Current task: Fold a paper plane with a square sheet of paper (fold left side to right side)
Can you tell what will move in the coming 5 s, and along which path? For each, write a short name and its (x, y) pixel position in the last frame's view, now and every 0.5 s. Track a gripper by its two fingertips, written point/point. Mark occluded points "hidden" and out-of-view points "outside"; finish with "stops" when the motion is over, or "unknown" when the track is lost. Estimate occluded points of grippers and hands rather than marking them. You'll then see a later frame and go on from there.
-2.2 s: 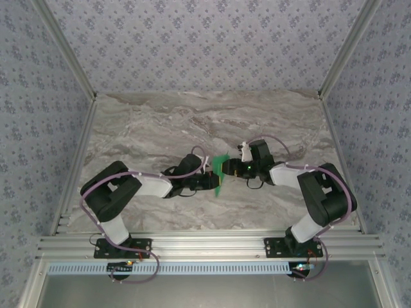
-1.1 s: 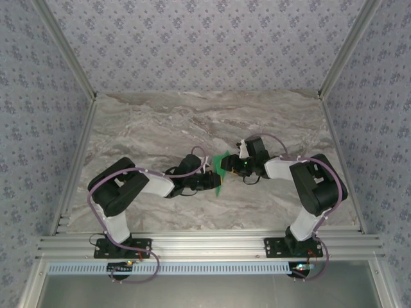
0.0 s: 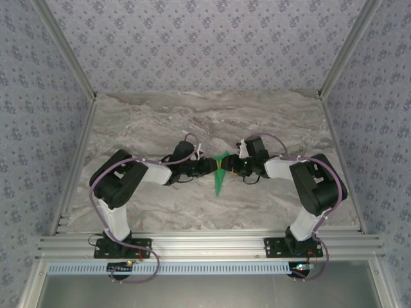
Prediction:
robot's right gripper: (221, 166)/(228, 169) (224, 164)/(232, 168) (223, 156)/(233, 161) (218, 154)/(228, 160) (217, 154)/(227, 160) (216, 155)/(228, 160) (216, 155)/(228, 160) (223, 157)/(231, 160) (219, 159)/(226, 161) (222, 157)/(231, 159) (222, 157)/(230, 160)

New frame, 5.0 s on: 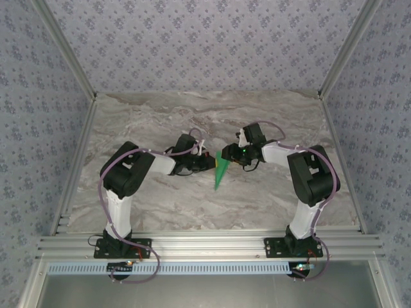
robot's left gripper: (217, 165)/(217, 165) (219, 163)/(219, 163) (218, 164)/(218, 164) (218, 164)/(218, 164) (218, 164)/(218, 164) (219, 165)/(219, 165) (219, 165)/(219, 165) (213, 165)/(216, 164) (218, 171)/(222, 171) (223, 176)/(226, 175) (222, 179)/(226, 178)

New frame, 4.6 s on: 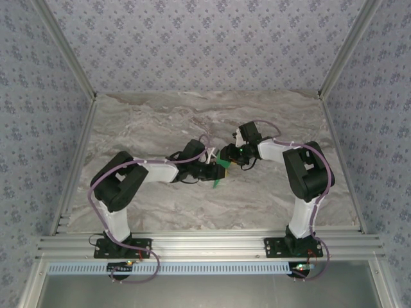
robot's left gripper: (223, 176)/(226, 176) (222, 179)/(225, 179) (221, 180)/(224, 179) (221, 182)/(224, 181) (220, 183)/(222, 183) stops
robot's right gripper: (221, 158)/(229, 161) (221, 158)/(229, 161) (221, 158)/(229, 161) (220, 158)/(228, 161) (223, 158)/(228, 159) (218, 167)/(221, 168) (219, 168)/(222, 168) (219, 166)/(223, 166) (223, 161)/(227, 162) (230, 153)/(234, 154) (238, 145)/(242, 146)

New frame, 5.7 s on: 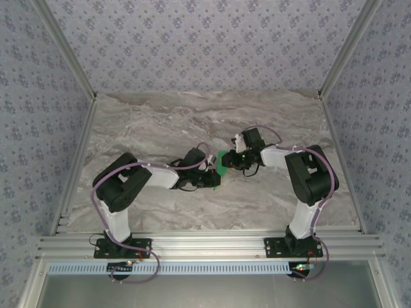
robot's left gripper: (220, 183)/(221, 183) (219, 181)/(221, 181) (219, 186)/(221, 185) (217, 187)/(219, 186) (216, 186)/(218, 186) (215, 188)/(217, 188) (213, 192)/(215, 192) (221, 178)/(223, 178) (220, 183)/(222, 183) (214, 187)/(215, 187) (203, 183)/(206, 182)

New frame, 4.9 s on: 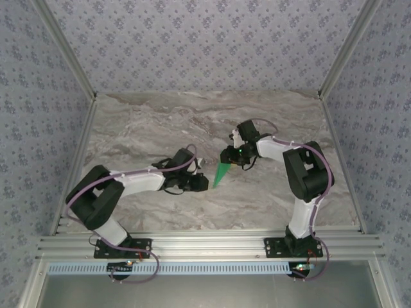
green folded paper: (223, 166) (223, 166) (223, 166) (223, 168) (230, 173) (229, 173) (223, 157) (223, 134) (224, 138) stops
robot's left gripper: (205, 187)/(208, 187) (193, 171)/(201, 170) (187, 170)/(196, 169) (183, 170)/(193, 169) (176, 166)/(190, 165) (174, 168)/(189, 167) (169, 170)/(184, 168) (166, 173)/(183, 171) (163, 172)/(182, 170) (141, 158)/(159, 150) (111, 161)/(132, 153)
robot's right gripper: (221, 161)/(228, 163) (217, 157)/(233, 158) (225, 168)/(225, 168) (233, 177)/(237, 178) (233, 173)/(245, 173) (225, 185)/(235, 184) (224, 168)/(224, 168) (223, 143)/(224, 143) (223, 149)/(227, 148) (224, 142)/(237, 140) (278, 149)/(303, 153)

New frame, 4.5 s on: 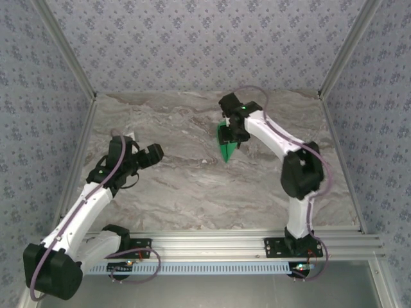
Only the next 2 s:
robot's left gripper: (141, 158)/(159, 150) (111, 161)/(132, 153) (110, 161)/(131, 156) (115, 149)/(136, 146) (115, 149)/(136, 146)
robot's right gripper: (224, 142)/(236, 140) (277, 149)/(302, 152) (283, 156)/(305, 161) (275, 149)/(297, 151) (274, 148)/(295, 150)

